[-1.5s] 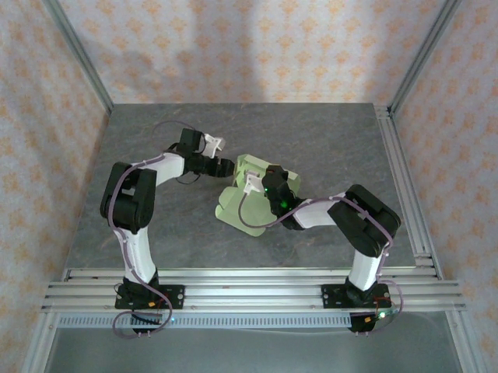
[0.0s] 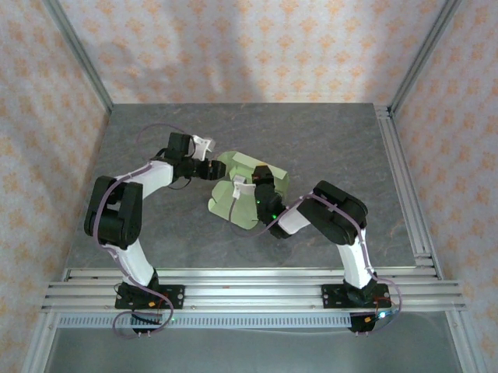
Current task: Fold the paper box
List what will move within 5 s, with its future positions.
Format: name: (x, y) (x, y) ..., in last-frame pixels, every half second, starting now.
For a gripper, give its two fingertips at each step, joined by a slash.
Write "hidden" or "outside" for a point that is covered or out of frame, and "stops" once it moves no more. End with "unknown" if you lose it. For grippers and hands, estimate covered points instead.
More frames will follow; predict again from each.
robot's left gripper: (214, 168)/(226, 170) (198, 155)/(211, 155) (202, 153)/(213, 151) (213, 170)/(223, 169) (218, 172)/(228, 172) (220, 173)/(230, 173) stops

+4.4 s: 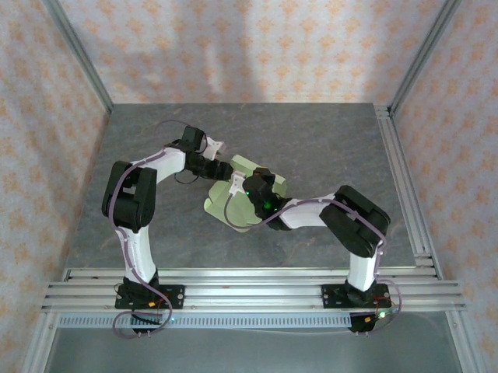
light green paper box: (245, 191) (242, 192) (237, 197) (233, 202) (235, 202) (236, 199) (244, 199) (249, 205) (254, 208) (257, 207) (259, 211)
robot's left gripper: (222, 174)/(233, 175) (220, 171)/(232, 172) (226, 172)/(236, 173) (227, 171)/(233, 173) (227, 170)/(230, 171) (229, 166)/(230, 166) (240, 165)/(241, 166) (251, 177)/(252, 178) (251, 172)/(252, 173) (246, 172)/(247, 173) (249, 178)/(250, 178)
robot's right gripper: (261, 169)/(261, 169) (259, 170)/(259, 170) (258, 171)/(258, 171) (255, 176)/(255, 176) (246, 179)/(251, 167) (236, 174)/(249, 157) (258, 144)/(277, 137) (262, 154)/(278, 152) (258, 169)/(271, 169) (257, 172)/(268, 173) (254, 175)/(265, 177)

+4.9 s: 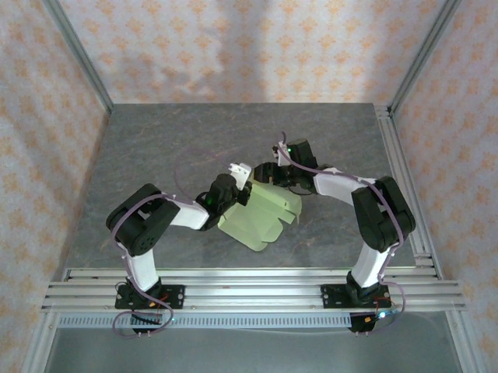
light green paper box: (259, 211) (260, 211) (260, 211) (259, 211) (258, 211) (257, 210) (256, 210) (257, 208) (255, 203) (255, 199) (256, 195)
robot's right gripper: (253, 176)/(265, 178) (254, 176)/(266, 177) (255, 176)/(266, 177) (255, 176)/(266, 177) (253, 178)/(265, 176) (253, 178)/(265, 177) (254, 177)/(265, 177) (253, 177)/(265, 177) (257, 175)/(272, 176) (269, 161)/(280, 164) (259, 165)/(265, 167)

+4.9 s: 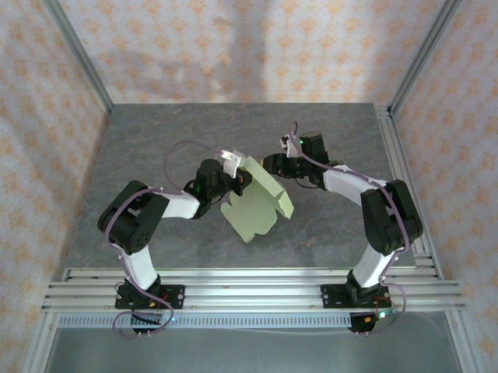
light green paper box: (256, 197) (256, 190) (257, 183) (253, 160) (252, 150) (252, 150) (252, 151) (252, 153) (252, 155) (251, 157) (248, 158)
robot's left gripper: (254, 171)/(254, 171) (251, 168)/(252, 168) (244, 161)/(244, 161) (232, 150)/(233, 150) (237, 145)/(238, 145) (238, 144)/(238, 144) (238, 144)/(238, 144) (236, 144)/(237, 144) (233, 144)/(234, 144) (231, 144)/(232, 144) (229, 145)/(230, 145)
robot's right gripper: (260, 166)/(266, 168) (255, 162)/(260, 164) (270, 150)/(281, 155) (300, 148)/(311, 155) (279, 143)/(285, 147) (271, 139)/(276, 143) (274, 138)/(277, 141) (272, 143)/(272, 143) (271, 143)/(274, 146) stops

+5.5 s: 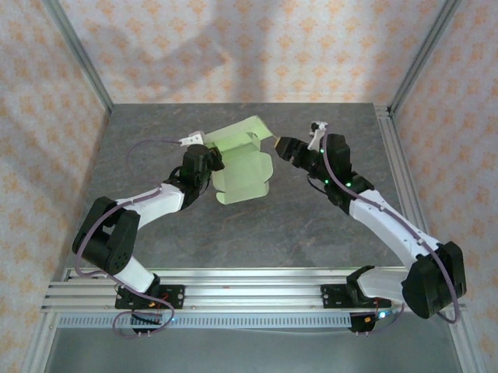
robot's left gripper: (215, 150)/(216, 149) (207, 150)/(207, 150) (206, 150)/(206, 150) (206, 150)/(206, 150) (205, 151)/(206, 151) (204, 152)/(205, 152) (204, 153)/(205, 153) (214, 151)/(215, 151) stops
robot's right gripper: (278, 141)/(291, 146) (237, 123)/(255, 122) (230, 131)/(245, 130) (234, 133)/(242, 132) (236, 131)/(242, 131) (235, 131)/(242, 131) (240, 136)/(256, 136) (283, 126)/(293, 127) (259, 143)/(264, 142) (254, 149)/(259, 147) (253, 149)/(258, 146)

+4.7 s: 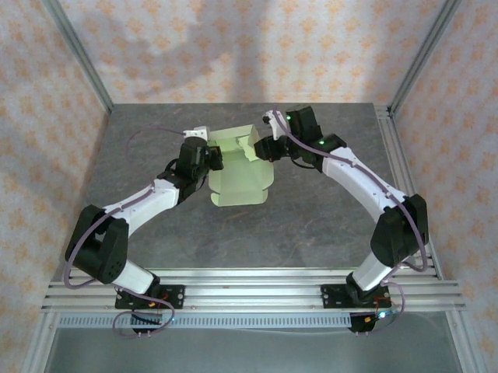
robot's right gripper: (254, 149)/(259, 146) (255, 146)/(259, 144) (256, 142)/(259, 141) (255, 140)/(260, 139) (256, 137)/(260, 136) (257, 134)/(258, 134) (258, 131)/(258, 131) (257, 130)/(257, 130) (252, 138)/(266, 132) (259, 151)/(274, 139) (256, 151)/(266, 139)

